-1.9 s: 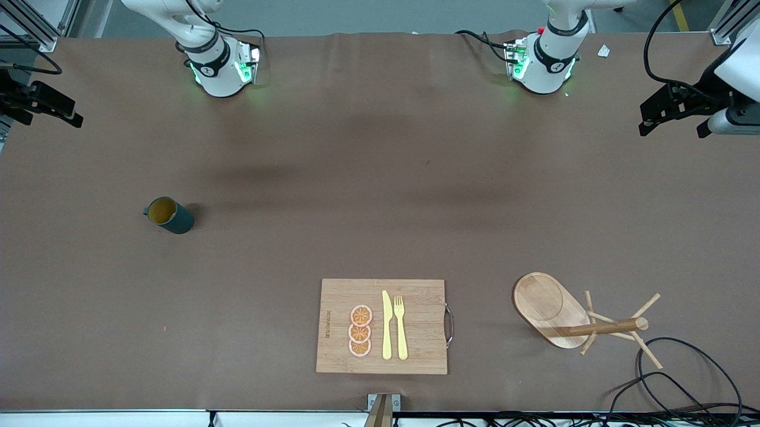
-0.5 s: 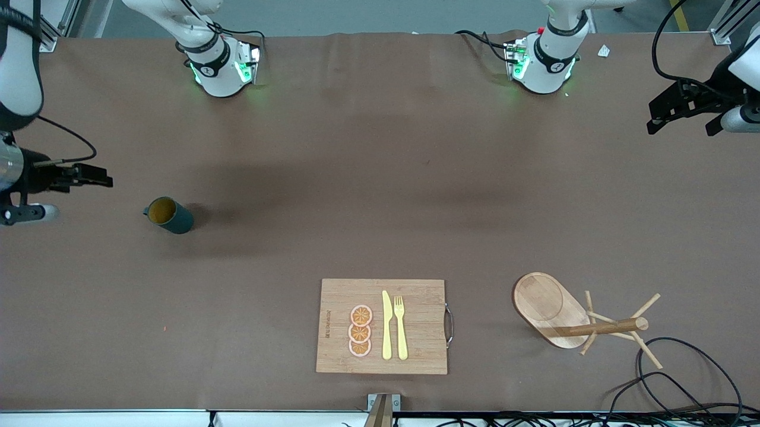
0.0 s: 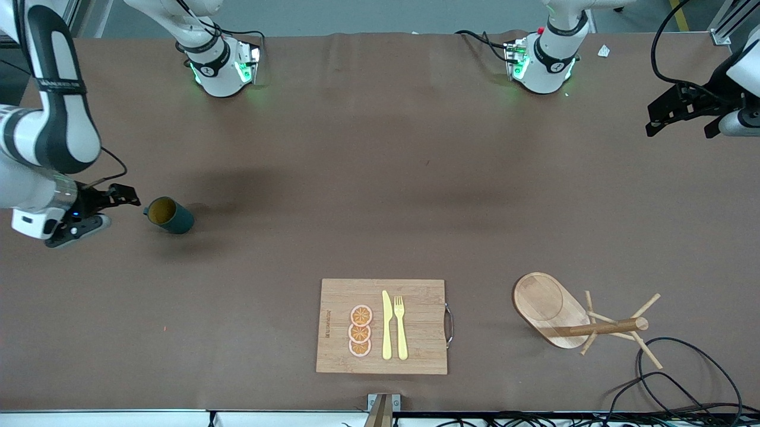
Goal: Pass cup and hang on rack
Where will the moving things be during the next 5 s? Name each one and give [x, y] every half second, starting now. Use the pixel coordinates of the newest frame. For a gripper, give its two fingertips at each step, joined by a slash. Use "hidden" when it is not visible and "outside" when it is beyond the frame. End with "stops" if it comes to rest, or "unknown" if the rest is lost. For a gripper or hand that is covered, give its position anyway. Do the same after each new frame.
dark teal cup: [170, 215] [170, 215] [174, 214] [210, 207] [260, 196] [310, 186] [366, 183] [388, 191] stops
robot's left gripper: [649, 133]/[703, 134] [651, 132]/[705, 133] [651, 132]/[705, 133] [651, 132]/[705, 133] [645, 137]/[698, 138] [643, 140]/[696, 142] [643, 143]/[695, 145] [640, 146]/[693, 148] [645, 146]/[697, 147] [645, 147]/[697, 147] [628, 148]/[679, 151]
robot's right gripper: [103, 217]/[135, 202] [131, 223]/[159, 206] [151, 220]/[161, 213] [156, 214]/[158, 213] [200, 203]/[201, 203] [287, 185]/[288, 185] [353, 176]/[355, 176] [376, 187]/[377, 187] [376, 190]/[377, 190] [363, 190]/[386, 193] [333, 186]/[367, 190]

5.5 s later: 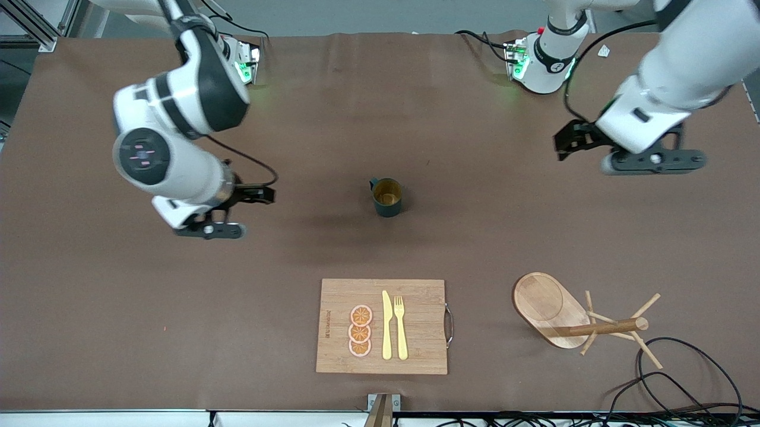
robot's left gripper: [559, 157]/[607, 156] [467, 163]/[510, 156] [398, 157]/[435, 144] [371, 157]/[401, 141] [360, 164]/[386, 147] [354, 168]/[377, 151] [355, 179]/[376, 164] [361, 190]/[381, 176] [365, 191]/[379, 182] [370, 195]/[382, 186] [374, 194]/[380, 190]
robot's right gripper: [226, 198]/[265, 199] [129, 205]/[169, 205] [84, 195]/[127, 195] [59, 195]/[103, 196] [41, 184]/[87, 186] [45, 182]/[90, 183] [47, 178]/[92, 182] [37, 160]/[83, 164] [36, 142]/[82, 145] [34, 137]/[81, 140] [28, 127]/[76, 130]

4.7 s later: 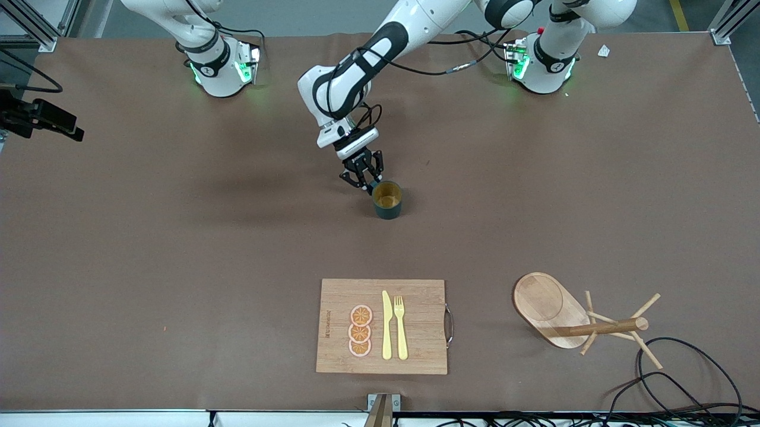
dark teal cup: [387, 199] [389, 202] [399, 205] [422, 215] [451, 229] [497, 253] [538, 281] [556, 298] [566, 307] [576, 311] [585, 315]
robot's left gripper: [372, 195]/[382, 188] [374, 196]/[380, 192] [379, 198]/[385, 193] [402, 206]/[407, 200] [438, 218]/[443, 211] [492, 244]/[495, 236] [547, 274]/[547, 265] [567, 293]/[565, 285] [581, 300]/[579, 292] [592, 306]/[589, 297] [604, 312]/[600, 303]

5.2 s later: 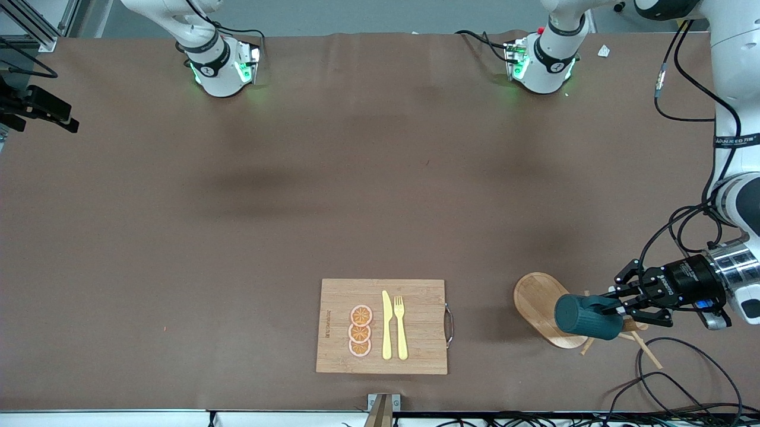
robot's left gripper: [603, 312]/[599, 303] [604, 314]/[599, 305] [604, 315]/[600, 306] [609, 316]/[605, 307] [611, 321]/[602, 302] [629, 324]/[609, 283] [589, 282]/[591, 248] [542, 251]/[570, 228] [535, 212]/[580, 199] [578, 184]/[630, 176] [619, 155]/[674, 154]

